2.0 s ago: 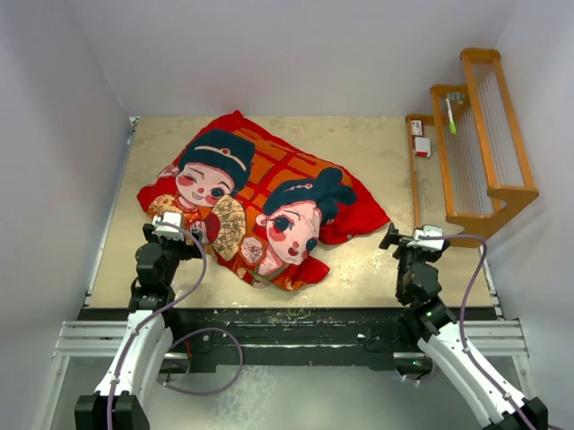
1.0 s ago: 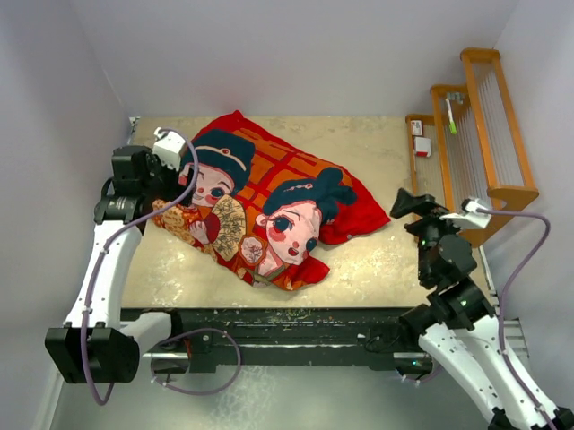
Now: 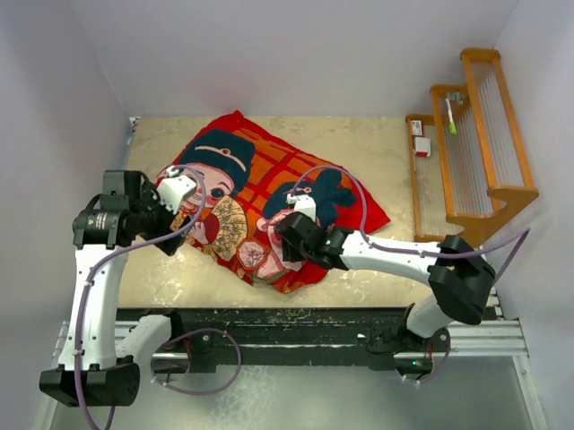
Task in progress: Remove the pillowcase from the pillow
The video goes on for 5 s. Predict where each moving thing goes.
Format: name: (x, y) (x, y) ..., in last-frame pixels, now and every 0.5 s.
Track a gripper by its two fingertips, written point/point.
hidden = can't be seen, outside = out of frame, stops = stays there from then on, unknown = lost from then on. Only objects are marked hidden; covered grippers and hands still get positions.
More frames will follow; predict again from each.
red cartoon pillowcase: (260, 202) (249, 205) (243, 209) (228, 207) (225, 203) (234, 206) (229, 217) (231, 216) (226, 201) (232, 186) (232, 176)
robot's left gripper: (157, 219)/(183, 241) (162, 216)/(188, 242) (182, 220)/(202, 252) (180, 214)/(199, 248) (183, 206)/(196, 228) (196, 204)/(196, 204) (186, 181)/(186, 181) (178, 180)/(178, 180) (174, 176)/(174, 176) (156, 160)/(187, 190) (113, 132)/(163, 164)
robot's right gripper: (284, 251)/(300, 248) (268, 223)/(269, 222) (243, 204)/(243, 204) (194, 187)/(194, 187) (193, 189)/(193, 189) (231, 178)/(242, 173) (295, 214)/(320, 203) (287, 242)/(309, 237) (260, 246)/(260, 245) (279, 139)/(279, 139) (269, 102)/(269, 102)

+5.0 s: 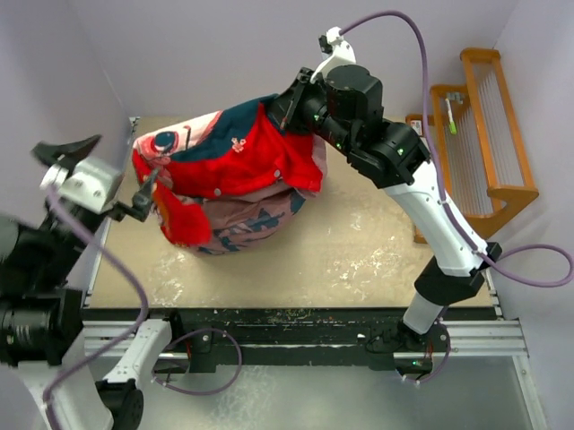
red cartoon pillowcase: (232, 176) (255, 188) (235, 194) (226, 202) (221, 211) (234, 200) (244, 187) (236, 189) (229, 192) (230, 187) (238, 174)
robot's left gripper: (104, 132)/(158, 163) (182, 182)/(204, 221) (154, 171)/(185, 200) (170, 219)/(198, 256) (168, 206)/(193, 233) (210, 188)/(220, 198) (213, 179)/(227, 197) (201, 157)/(223, 191) (204, 198)/(223, 227) (209, 196)/(209, 196) (220, 143)/(220, 143)
robot's right gripper: (270, 102)/(270, 102) (268, 99)/(269, 99) (241, 112)/(241, 112) (228, 121)/(228, 121) (219, 132)/(219, 132) (273, 142)/(273, 142) (279, 127)/(279, 127) (249, 114)/(250, 114) (235, 122)/(235, 122) (242, 132)/(242, 132) (307, 123)/(333, 129)

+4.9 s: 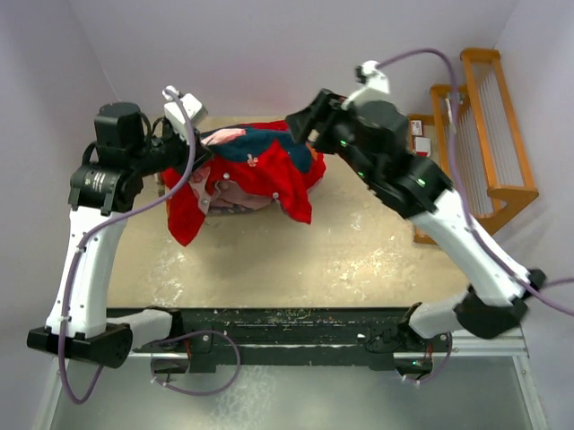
red cartoon pillowcase: (239, 173) (235, 180) (237, 185) (237, 188) (237, 188) (237, 188) (236, 191) (234, 186) (233, 185) (236, 188) (237, 195)
robot's left gripper: (215, 152)/(215, 152) (237, 124)/(237, 124) (231, 150)/(231, 150) (231, 155)/(231, 155) (231, 155)/(231, 155) (226, 158)/(226, 158) (221, 160)/(221, 160) (215, 147)/(215, 147) (217, 144)/(217, 144) (228, 161)/(228, 161) (214, 151)/(221, 159)
robot's right gripper: (289, 116)/(313, 121) (229, 228)/(256, 221) (234, 206)/(255, 210) (227, 193)/(243, 197) (227, 186)/(240, 193) (238, 191)/(238, 191) (252, 202)/(252, 202) (236, 221)/(249, 226) (224, 202)/(238, 208) (228, 195)/(241, 203) (256, 193)/(256, 193)

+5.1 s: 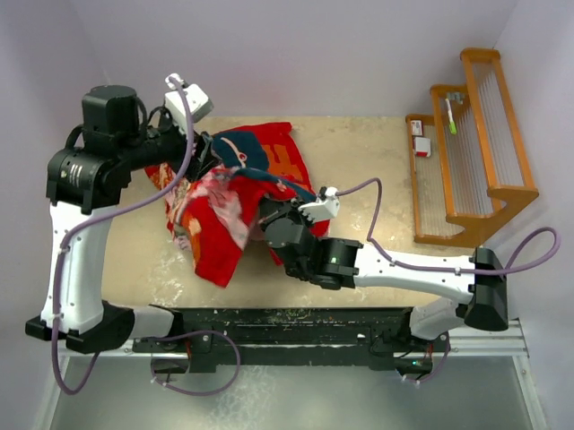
red cartoon pillowcase: (237, 196) (232, 187) (229, 192) (226, 198) (226, 201) (227, 200) (225, 198) (220, 188) (230, 197) stops
robot's left gripper: (204, 138)/(223, 161) (207, 182)/(221, 218) (203, 173)/(219, 203) (211, 181)/(225, 210) (222, 208)/(224, 212) (210, 189)/(210, 189) (205, 183)/(205, 183) (188, 143)/(188, 143) (226, 182)/(226, 182) (226, 191)/(226, 191) (222, 194)/(222, 194)
robot's right gripper: (262, 198)/(262, 198) (218, 173)/(218, 173) (211, 188)/(211, 188) (217, 202)/(217, 202) (222, 210)/(222, 210) (229, 209)/(229, 209) (229, 208)/(229, 208) (260, 254)/(260, 254) (220, 208)/(233, 210) (217, 210)/(229, 212) (224, 200)/(236, 203)

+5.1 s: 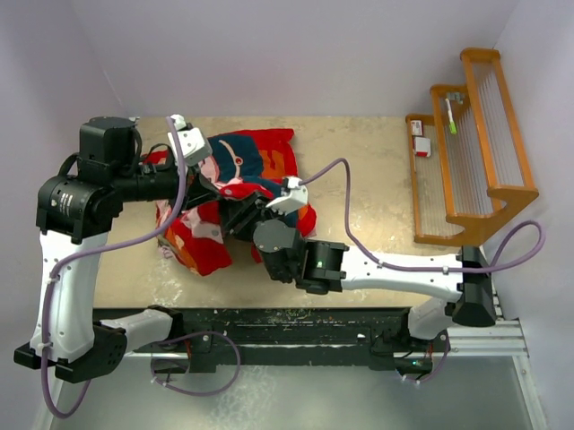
robot's left gripper: (222, 194)/(222, 194) (218, 186)/(218, 186) (207, 168)/(207, 168) (184, 132)/(184, 132) (181, 125)/(181, 125) (183, 131)/(183, 131) (204, 154)/(204, 154) stops
robot's right gripper: (221, 199)/(234, 203) (213, 200)/(213, 200) (241, 209)/(241, 210) (268, 242)/(268, 242) (273, 264)/(273, 264) (274, 269)/(274, 269) (233, 248)/(260, 246) (236, 250)/(259, 247) (245, 248)/(270, 247) (229, 223)/(249, 224) (233, 209)/(248, 211)

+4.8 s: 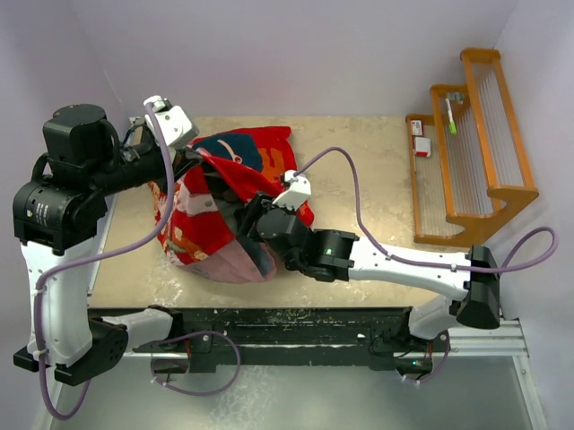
red cartoon pillowcase: (230, 203) (230, 203) (231, 203) (236, 209) (238, 215) (238, 218) (235, 218) (243, 205) (244, 205) (241, 201) (238, 196)
white pillow: hidden hidden (237, 204) (238, 208) (239, 213) (239, 215) (239, 219) (247, 208) (246, 206) (243, 202) (240, 197)
robot's left gripper: (203, 156)/(203, 156) (202, 155)/(202, 155) (196, 147)/(196, 147) (192, 132)/(192, 132) (221, 175)/(221, 175) (221, 184)/(221, 184) (216, 209)/(216, 209) (219, 222)/(219, 222) (221, 230)/(221, 230) stops
robot's right gripper: (238, 211)/(257, 213) (244, 214)/(244, 214) (275, 230)/(275, 230) (318, 255)/(319, 255) (262, 251)/(282, 259) (250, 252)/(265, 259) (257, 258)/(277, 270) (292, 199)/(315, 216) (260, 257)/(287, 270) (269, 241)/(291, 256) (267, 233)/(290, 246)

